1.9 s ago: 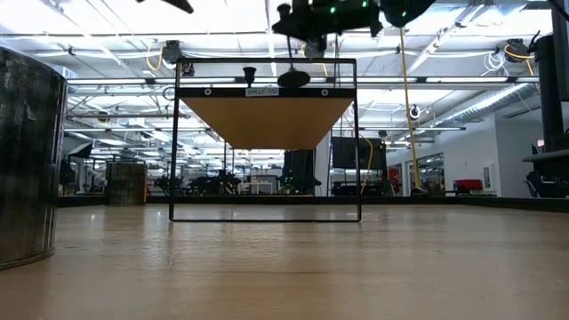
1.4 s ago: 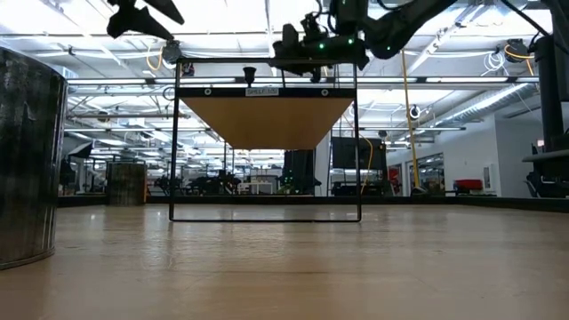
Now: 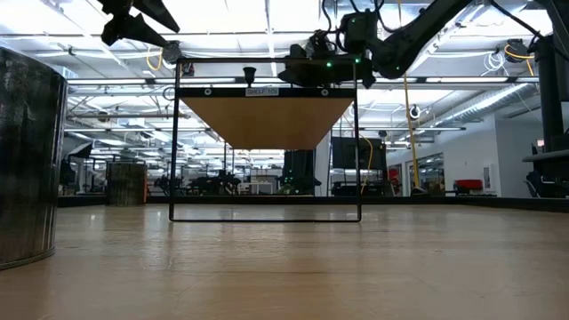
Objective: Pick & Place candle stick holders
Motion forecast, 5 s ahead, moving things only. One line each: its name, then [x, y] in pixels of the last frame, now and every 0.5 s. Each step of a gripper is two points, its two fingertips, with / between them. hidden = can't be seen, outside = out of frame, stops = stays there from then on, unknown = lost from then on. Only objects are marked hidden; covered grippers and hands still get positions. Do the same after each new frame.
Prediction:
robot's left gripper: [171, 46]/[180, 31] [171, 46]/[180, 31] [171, 46]/[180, 31] [171, 45]/[180, 30] [172, 45]/[180, 30] [172, 66]/[180, 51] [157, 88]/[159, 71] [149, 93]/[146, 73] [149, 95]/[147, 74] [149, 66]/[136, 43] [146, 86]/[134, 63]
robot's right gripper: [279, 76]/[280, 76] [277, 83]/[278, 84] [276, 88]/[279, 89] [273, 87]/[281, 91] [277, 73]/[289, 79] [312, 61]/[321, 68] [368, 24]/[369, 41] [430, 13]/[437, 42] [431, 6]/[437, 36] outside/[449, 7] outside

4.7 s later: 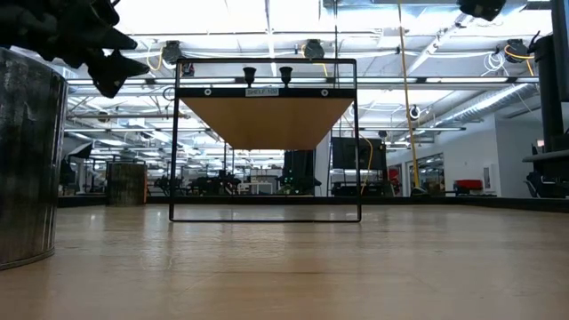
robot's left gripper: [148, 71]/[135, 48] [147, 85]/[134, 63] [147, 79]/[132, 57] stops
robot's right gripper: outside/[462, 3] outside outside outside outside outside outside outside outside outside outside

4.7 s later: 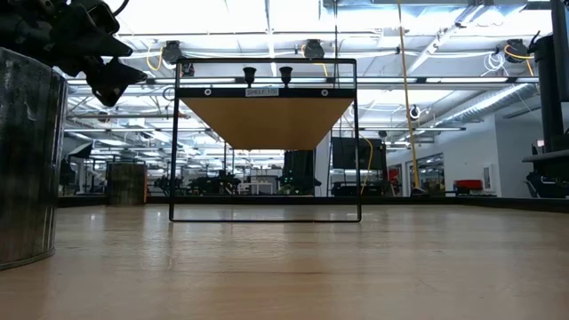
tall black candlestick holder: hidden hidden [549, 76] [441, 63] [332, 50] [289, 60] [291, 78] stops
robot's right gripper: outside outside outside outside outside [310, 46]/[310, 47] [309, 53]/[309, 53] [312, 54]/[312, 55] [306, 51]/[307, 52] [300, 47]/[301, 49] [294, 51]/[294, 52]

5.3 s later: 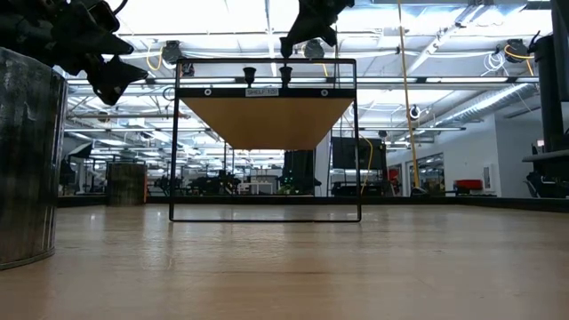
tall black candlestick holder: [285, 77] [281, 77] [278, 77] [277, 85] stops
robot's left gripper: [147, 75]/[131, 52] [147, 75]/[130, 52] [147, 75]/[130, 52] [147, 75]/[130, 52] [147, 75]/[131, 52] [146, 77]/[133, 51] [154, 48]/[143, 15] [153, 14]/outside [119, 53]/[130, 28] [141, 49]/[155, 34] [133, 110]/[151, 108]
robot's right gripper: [288, 50]/[289, 50] [285, 47]/[285, 47] [281, 43]/[281, 43] [277, 38]/[277, 39] [286, 13]/[286, 13] outside outside outside [423, 13]/[423, 13] stops

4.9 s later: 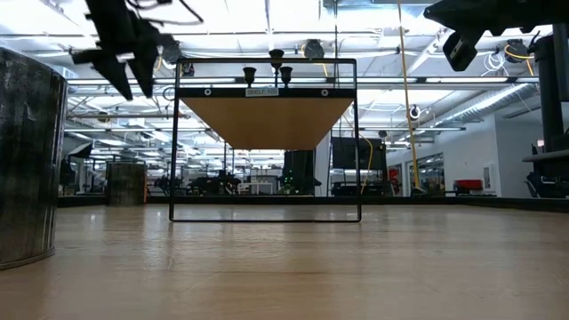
metal cylindrical candle holder: [126, 184] [126, 184] [126, 184] [126, 184] [125, 183] [114, 172] [118, 138] [146, 69] [187, 36] [229, 13] [230, 8]
robot's left gripper: [133, 101]/[151, 99] [129, 132]/[145, 135] [140, 153]/[157, 156] [131, 167]/[148, 172] [136, 178]/[139, 179] [127, 167]/[127, 167] [133, 126]/[133, 126] [155, 49]/[155, 49] outside outside outside
robot's right gripper: [423, 14]/[423, 14] [421, 17]/[421, 17] [421, 17]/[421, 17] [421, 17]/[421, 17] [421, 17]/[421, 17] [421, 17]/[421, 17] outside [374, 8]/[369, 22] outside outside outside/[235, 13]

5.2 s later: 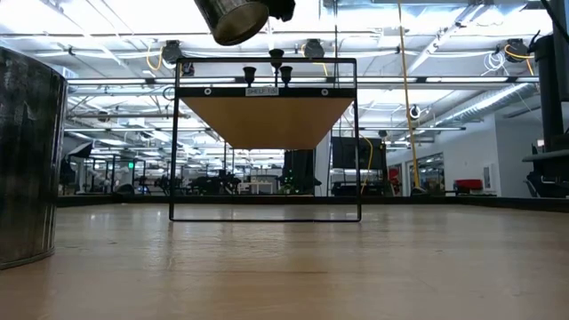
metal cylindrical candle holder: [230, 6] [242, 3] [254, 0] [260, 7] [263, 14] [278, 9] [301, 34] [298, 52] [300, 62] [304, 70] [304, 76]
robot's left gripper: outside outside outside outside outside outside outside [178, 11]/[184, 2] [169, 17]/[175, 8] [175, 12]/[181, 2] [175, 12]/[181, 2]
robot's right gripper: outside/[228, 10] outside/[230, 13] outside/[233, 23] outside/[232, 23] [228, 6]/[240, 37] [242, 4]/[257, 29] [283, 44]/[296, 58] [264, 67]/[283, 83] [269, 69]/[288, 88] [271, 75]/[290, 94] [271, 76]/[291, 94]

